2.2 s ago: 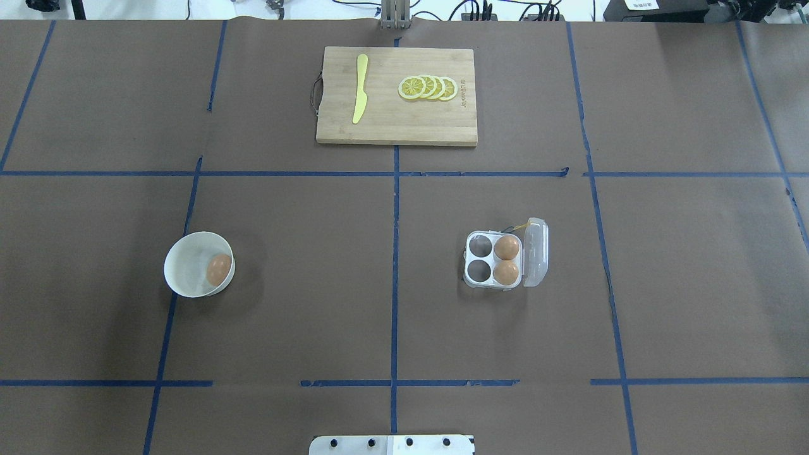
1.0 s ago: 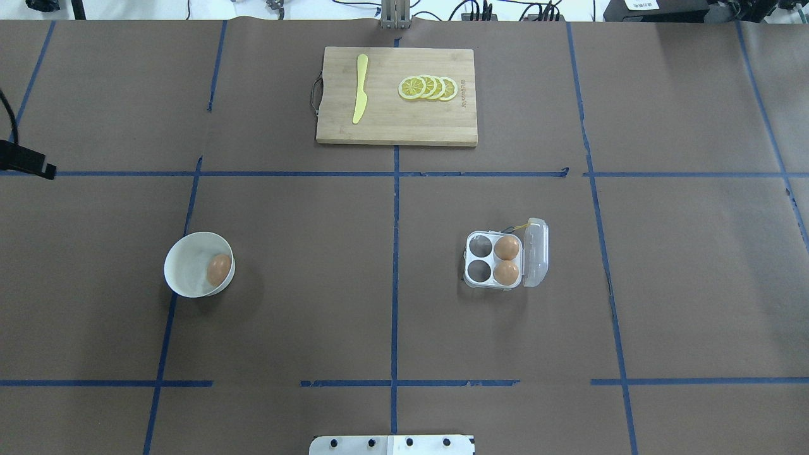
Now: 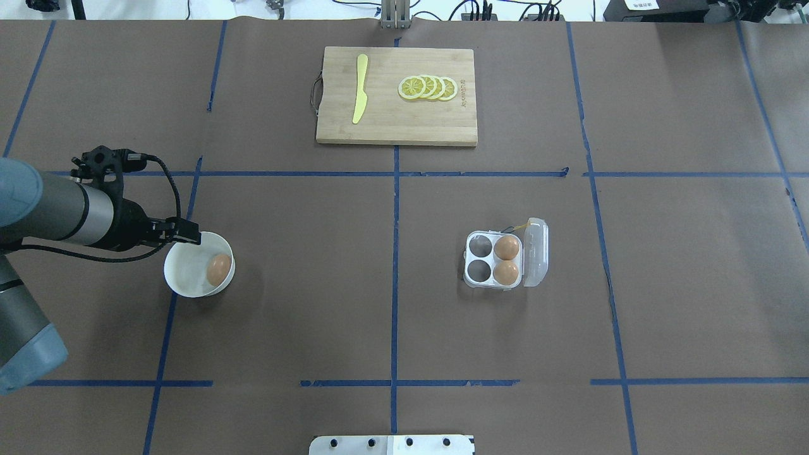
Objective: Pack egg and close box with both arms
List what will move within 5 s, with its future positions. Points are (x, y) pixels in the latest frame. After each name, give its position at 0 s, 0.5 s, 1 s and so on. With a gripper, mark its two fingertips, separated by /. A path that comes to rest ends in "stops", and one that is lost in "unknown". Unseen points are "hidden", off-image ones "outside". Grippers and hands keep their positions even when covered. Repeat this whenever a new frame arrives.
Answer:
brown egg: (219, 269) (219, 269) (219, 269) (217, 272) (213, 276) (211, 279) (209, 280) (207, 280) (220, 271) (262, 242) (305, 212)
robot's left gripper: (157, 240)/(196, 238) (176, 252)/(214, 252) (188, 254)/(224, 254) (189, 258)/(225, 259) (192, 264)/(228, 265) (194, 268)/(227, 269) (196, 270)/(225, 270) (195, 271)/(224, 271) (197, 270)/(220, 271) (173, 233)/(196, 233) (277, 196)/(300, 194)

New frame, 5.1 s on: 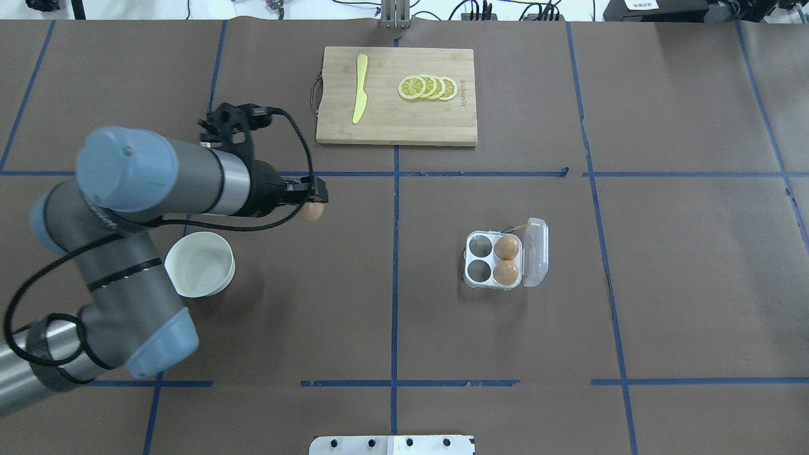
brown egg: (312, 207) (415, 238) (472, 240) (478, 242) (482, 244) (482, 244) (482, 244) (482, 244) (482, 244) hidden hidden
robot's left gripper: (300, 199)/(324, 197) (411, 231)/(433, 229) (463, 235)/(485, 235) (467, 237)/(491, 238) (461, 236)/(506, 235) (412, 225)/(459, 223) (331, 195)/(382, 191) (247, 137)/(300, 139) (149, 91)/(202, 103) (94, 73)/(147, 93) (74, 87)/(127, 106)
robot's right gripper: outside outside outside outside outside outside (739, 183)/(768, 187) (660, 230)/(660, 230) (564, 258)/(564, 258) (466, 272)/(466, 272) (445, 239)/(467, 240)

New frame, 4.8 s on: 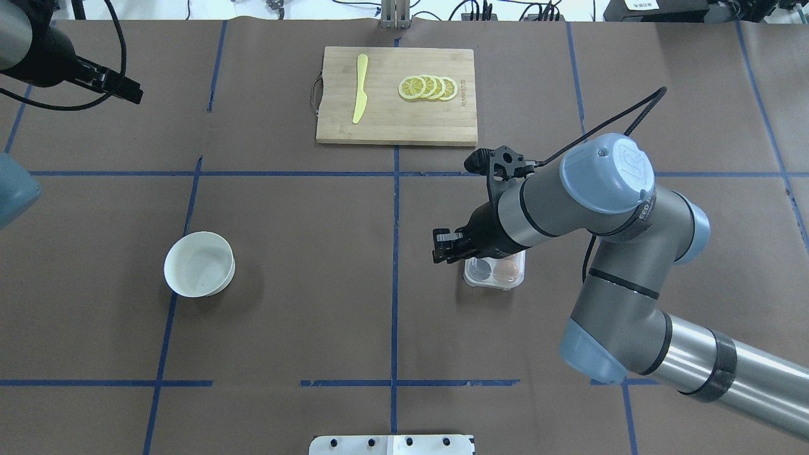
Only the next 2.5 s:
robot's left gripper: (85, 77)/(138, 97) (35, 98)/(88, 119) outside outside outside outside
robot's right gripper: (439, 260)/(448, 260) (496, 199)/(539, 206) (667, 165)/(713, 166) outside outside outside

